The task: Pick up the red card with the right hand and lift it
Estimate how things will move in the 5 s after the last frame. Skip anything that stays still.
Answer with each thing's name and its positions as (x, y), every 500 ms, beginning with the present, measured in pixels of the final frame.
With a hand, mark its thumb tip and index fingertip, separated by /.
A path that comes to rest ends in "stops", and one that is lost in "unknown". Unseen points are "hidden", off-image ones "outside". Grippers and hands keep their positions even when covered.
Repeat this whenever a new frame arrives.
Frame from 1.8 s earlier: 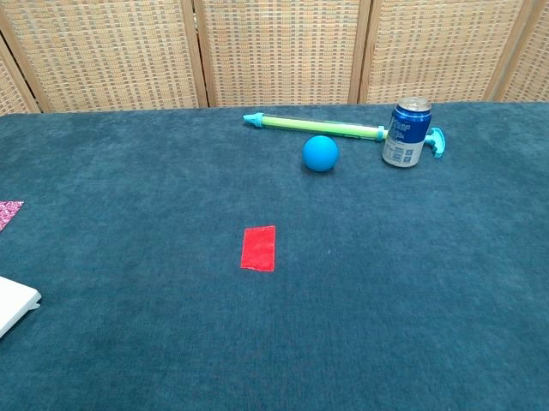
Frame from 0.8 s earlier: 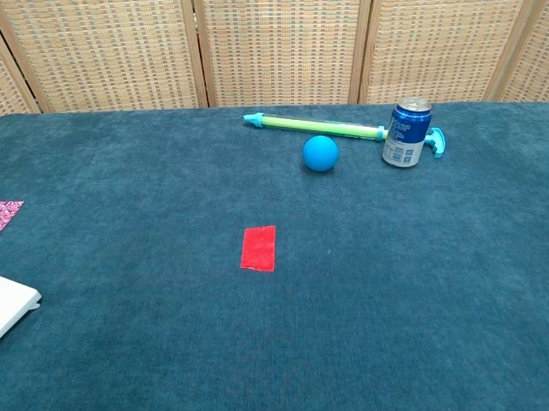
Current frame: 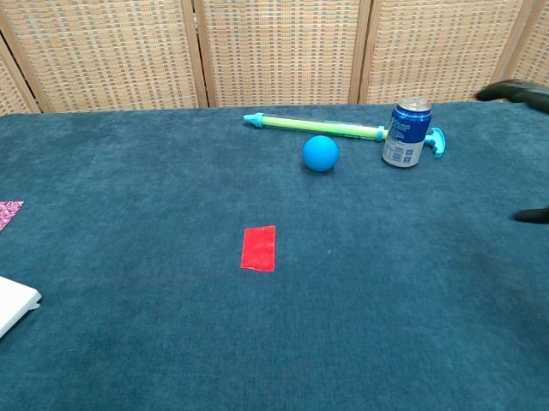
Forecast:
right robot hand: (514, 217)/(476, 96) (391, 248)/(360, 135) (318, 269)/(293, 164) (292, 275)/(270, 176) (275, 274)/(256, 178) (261, 273)/(244, 181) (254, 277)/(241, 189) (254, 262)/(241, 188) (265, 231)/(246, 171) (261, 262)/(244, 180) (256, 278)/(243, 191)

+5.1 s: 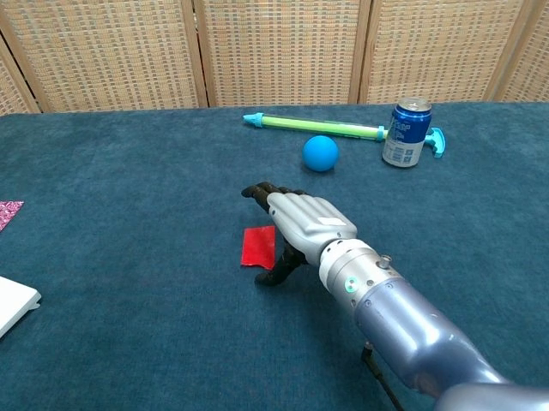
red card: (258, 247) (259, 244) (260, 243) (259, 244) (259, 244) (259, 244) (259, 238) (259, 225) (258, 212) (249, 190) (268, 164)
right robot hand: (256, 279)/(243, 193) (258, 263)/(249, 199) (263, 263)/(262, 237) (266, 266)/(271, 257) (266, 267)/(273, 259) (267, 265)/(274, 258) (265, 242)/(268, 235) (264, 219)/(266, 212) (261, 197)/(262, 192) (256, 176)/(257, 170) (282, 150)/(283, 144)

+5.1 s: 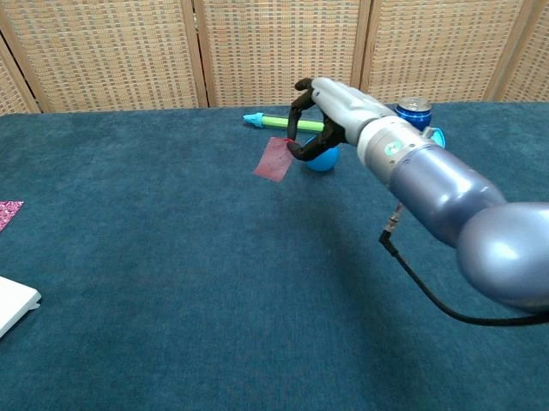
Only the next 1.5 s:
red card: (275, 159) (354, 120) (459, 115) (521, 160)
right robot hand: (290, 145)/(291, 139) (382, 104)/(384, 97) (496, 102)/(501, 93) outside

